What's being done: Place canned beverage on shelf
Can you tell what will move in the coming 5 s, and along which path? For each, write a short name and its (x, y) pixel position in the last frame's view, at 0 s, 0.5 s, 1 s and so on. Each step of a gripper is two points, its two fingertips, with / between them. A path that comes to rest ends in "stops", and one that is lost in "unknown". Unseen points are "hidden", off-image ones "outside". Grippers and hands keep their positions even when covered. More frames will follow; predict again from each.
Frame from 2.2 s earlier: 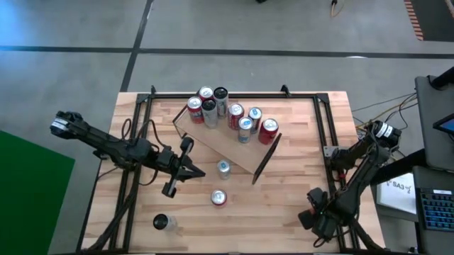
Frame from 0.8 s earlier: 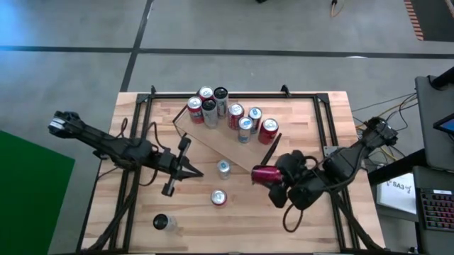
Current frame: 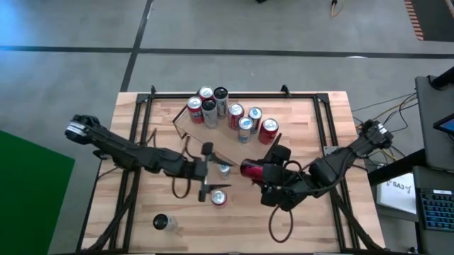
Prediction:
red soda can: (255, 170) (253, 174) (251, 175) (250, 174) stops
robot's left gripper: (233, 166)/(231, 184) (246, 163)/(246, 181) (251, 167)/(250, 186) (249, 164)/(250, 185) (249, 162)/(250, 185) (248, 164)/(249, 181) (248, 166)/(249, 184) (249, 167)/(250, 184) (249, 164)/(251, 182) stops
robot's right gripper: (254, 178)/(259, 162) (250, 179)/(254, 163) (249, 179)/(254, 163) (247, 178)/(251, 162) (244, 175)/(249, 159) (244, 179)/(248, 163) (244, 184)/(249, 166) (248, 185)/(252, 165) (253, 186)/(256, 165) (255, 185)/(256, 166) (263, 182)/(263, 163)

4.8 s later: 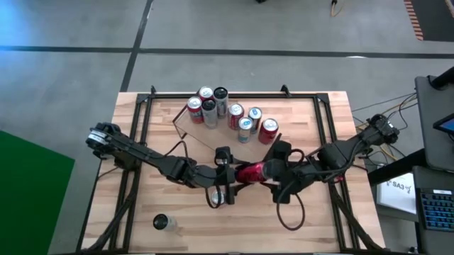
red soda can: (251, 174) (243, 174) (230, 181) (226, 183) (226, 182) (226, 181) (226, 178) (225, 176) (226, 173) (227, 169) (236, 161)
robot's left gripper: (249, 164)/(251, 182) (240, 164)/(243, 182) (228, 174)/(226, 193) (227, 174)/(225, 193) (227, 171)/(226, 191) (227, 171)/(226, 191) (227, 168)/(226, 188) (228, 167)/(228, 186) (229, 167)/(229, 188) (228, 163)/(229, 184) (219, 152)/(221, 173)
robot's right gripper: (260, 181)/(261, 163) (268, 181)/(270, 162) (254, 195)/(253, 175) (238, 197)/(239, 175) (230, 192)/(231, 171) (226, 190)/(226, 169) (224, 186)/(224, 165) (223, 184)/(224, 163) (222, 181)/(223, 164) (224, 179)/(225, 161) (231, 161)/(236, 145)

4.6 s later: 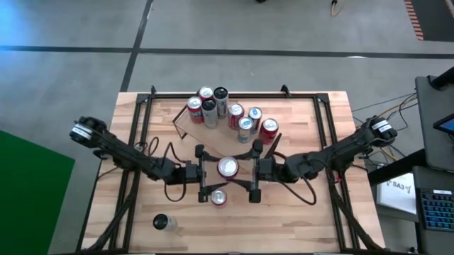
red soda can: (228, 169) (238, 159) (246, 151) (247, 148) (246, 150) (246, 150) (246, 150) stops
robot's left gripper: (227, 162)/(229, 183) (215, 150)/(218, 171) (200, 136)/(205, 157) (194, 127)/(204, 145) (194, 125)/(203, 143) (194, 121)/(204, 140) (194, 122)/(204, 140) (194, 122)/(204, 140) (194, 122)/(204, 140) (195, 122)/(204, 140) (197, 125)/(205, 144)
robot's right gripper: (226, 176)/(227, 158) (233, 162)/(238, 146) (244, 155)/(250, 142) (243, 154)/(250, 141) (241, 157)/(248, 144) (242, 155)/(250, 143) stops

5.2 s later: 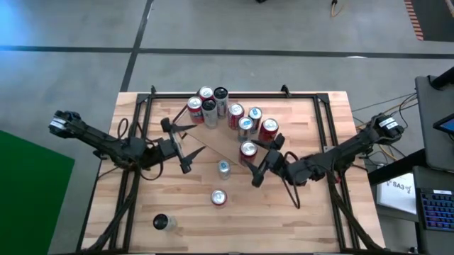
robot's left gripper: (197, 126)/(206, 145) (213, 141)/(218, 160) (228, 151)/(232, 167) (233, 157)/(236, 173) (234, 158)/(237, 174) (241, 168)/(241, 169) (243, 167)/(243, 167) (242, 163)/(242, 163) (237, 162)/(237, 162) (233, 154)/(233, 154) (235, 148)/(235, 148)
robot's right gripper: (241, 156)/(250, 141) (243, 157)/(253, 139) (253, 158)/(261, 141) (259, 161)/(267, 144) (261, 152)/(262, 149) (260, 151)/(260, 151) (255, 152)/(255, 152) (252, 141)/(252, 141) (252, 148)/(252, 148) (252, 162)/(252, 162) (254, 157)/(254, 157)

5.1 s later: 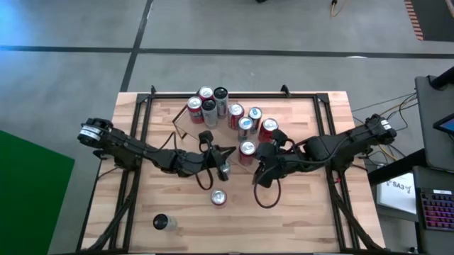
robot's left gripper: (235, 148)/(235, 148) (238, 153)/(238, 153) (237, 156)/(237, 156) (238, 149)/(238, 149) (241, 156)/(241, 156) (242, 158)/(242, 158) (240, 158)/(240, 158) (237, 154)/(237, 154) (236, 153)/(236, 153) (240, 159)/(240, 159) (246, 163)/(246, 163)
robot's right gripper: (253, 155)/(253, 155) (253, 153)/(253, 153) (257, 156)/(257, 156) (258, 153)/(258, 153) (260, 150)/(260, 150) (260, 147)/(260, 147) (252, 147)/(252, 147) (253, 148)/(253, 148) (255, 147)/(255, 147) (257, 144)/(257, 144) (259, 145)/(259, 145)

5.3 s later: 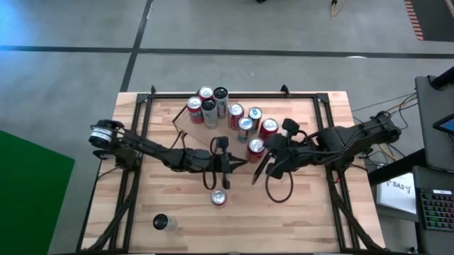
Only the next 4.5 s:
robot's left gripper: (247, 162)/(247, 162) (249, 158)/(249, 158) (249, 157)/(249, 157) (250, 155)/(250, 155) (250, 152)/(250, 152) (245, 160)/(245, 160) stops
robot's right gripper: (263, 145)/(263, 145) (269, 139)/(269, 139) (284, 120)/(284, 120) (287, 115)/(287, 115) (285, 121)/(285, 121) (289, 113)/(289, 113) (292, 117)/(292, 117) (284, 120)/(284, 120) (275, 121)/(275, 121) (273, 122)/(273, 122)

